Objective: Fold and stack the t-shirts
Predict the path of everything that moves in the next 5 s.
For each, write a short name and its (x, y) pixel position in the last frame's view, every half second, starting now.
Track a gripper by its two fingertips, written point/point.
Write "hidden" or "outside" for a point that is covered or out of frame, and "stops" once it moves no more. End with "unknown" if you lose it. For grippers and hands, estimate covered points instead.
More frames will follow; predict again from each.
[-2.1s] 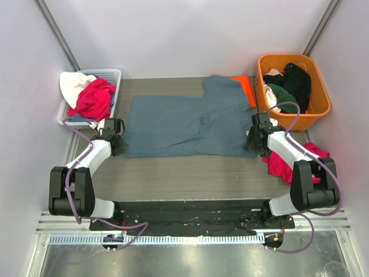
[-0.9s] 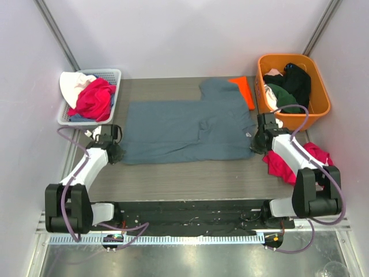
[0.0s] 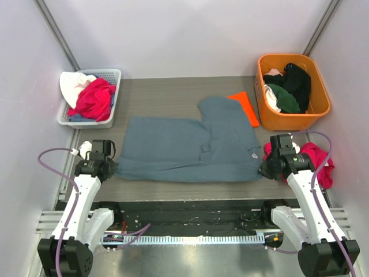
blue-grey t-shirt: (194, 145) (195, 150) stops
robot's left gripper: (112, 170)/(112, 170) (109, 171)/(109, 171) (94, 180)/(106, 159) (137, 148)/(156, 141) (177, 160)/(198, 164) (182, 169)/(202, 173) (182, 174)/(201, 175) stops
robot's right gripper: (261, 173)/(261, 173) (262, 178)/(262, 178) (261, 161)/(273, 170) (255, 134)/(268, 141) (251, 115)/(264, 121) (243, 104)/(255, 109) (238, 99)/(249, 104) (236, 102)/(247, 107) (233, 98)/(244, 102) (238, 103)/(238, 103) (235, 94)/(235, 94)

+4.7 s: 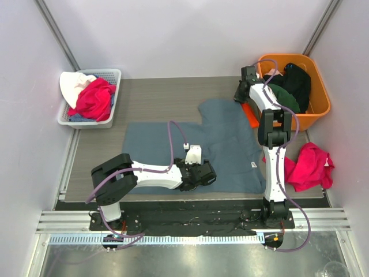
folded orange t-shirt: (236, 114) (232, 107) (229, 99) (228, 93) stops
robot's left gripper: (181, 173)/(201, 175) (181, 173)/(201, 174) (181, 173)/(201, 174) (180, 172)/(199, 172) (179, 172)/(199, 171) (180, 172)/(199, 172) (178, 172)/(198, 172) (188, 139)/(210, 141) (139, 123)/(160, 122) (139, 132)/(159, 132) (137, 136)/(157, 135)
robot's right gripper: (237, 102)/(237, 102) (234, 90)/(234, 90) (236, 84)/(236, 84) (236, 76)/(236, 76) (232, 67)/(241, 80) (233, 64)/(246, 74) (250, 39)/(265, 50) (240, 80)/(257, 87) (233, 86)/(249, 89) (227, 94)/(237, 96) (222, 92)/(230, 93)

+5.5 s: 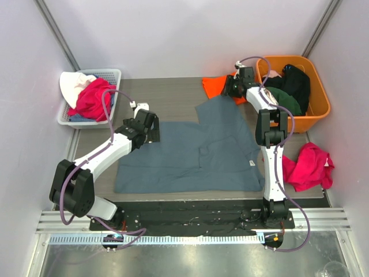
robot's left gripper: (134, 137)/(154, 136) (132, 138)/(152, 136) (128, 134)/(148, 131) (124, 124)/(142, 122) (121, 124)/(136, 122) (124, 122)/(134, 120) (125, 123)/(133, 122) (128, 123)/(129, 123) (131, 124)/(131, 124) (127, 120)/(127, 120) (125, 135)/(125, 134)
robot's right gripper: (221, 94)/(229, 95) (224, 94)/(225, 94) (225, 94)/(225, 94) (226, 87)/(226, 87) (226, 90)/(226, 90) (227, 90)/(227, 90) (228, 90)/(228, 90) (229, 90)/(229, 90) (236, 85)/(236, 85) (247, 92)/(247, 92) (253, 116)/(253, 116)

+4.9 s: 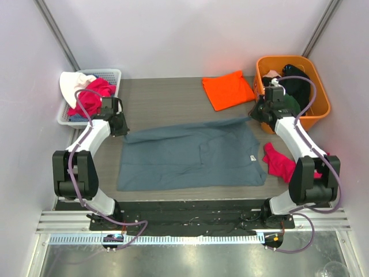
blue-grey t-shirt: (193, 156) (193, 160) (193, 162) stops
robot's left gripper: (125, 133)/(125, 133) (124, 137)/(124, 137) (125, 141)/(125, 141) (126, 146)/(126, 146) (125, 146)/(125, 146) (125, 150)/(125, 150) (125, 155)/(125, 155) (121, 158)/(123, 156) (115, 162)/(124, 155) (121, 154)/(128, 149) (123, 153)/(127, 150)
robot's right gripper: (251, 114)/(251, 114) (258, 129)/(258, 129) (260, 145)/(260, 145) (257, 156)/(257, 156) (260, 159)/(260, 159) (262, 162)/(262, 162) (261, 165)/(264, 168) (260, 163)/(268, 169) (258, 156)/(266, 163) (250, 147)/(258, 152) (237, 148)/(245, 153)

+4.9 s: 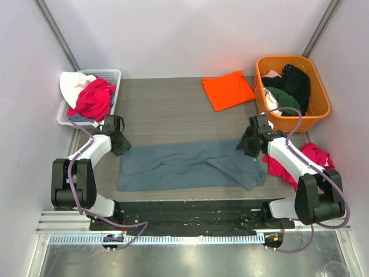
robot's left gripper: (122, 152)/(127, 149) (124, 150)/(126, 149) (124, 145)/(124, 145) (122, 145)/(125, 144) (122, 149)/(124, 148) (123, 149)/(123, 149) (118, 150)/(124, 147) (122, 148)/(123, 147) (121, 145)/(121, 145) (120, 139)/(120, 139) (121, 133)/(121, 133)

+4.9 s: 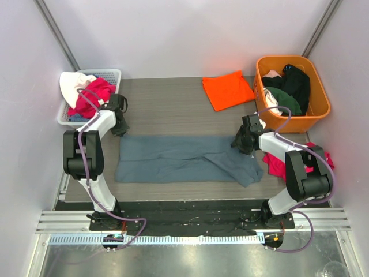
robot's left gripper: (121, 135)/(121, 135) (121, 134)/(123, 133) (114, 127)/(129, 120) (123, 139)/(138, 131) (124, 148)/(139, 138) (125, 148)/(139, 138) (125, 148)/(139, 138) (124, 149)/(139, 140) (124, 151)/(139, 141) (124, 152)/(139, 142) (132, 141)/(148, 134)
robot's right gripper: (233, 147)/(240, 151) (232, 146)/(240, 151) (233, 147)/(241, 152) (230, 148)/(238, 151) (223, 152)/(230, 155) (223, 155)/(227, 156) (224, 156)/(224, 156) (219, 156)/(219, 156) (212, 167)/(212, 167) (208, 172)/(216, 173) (223, 151)/(233, 153)

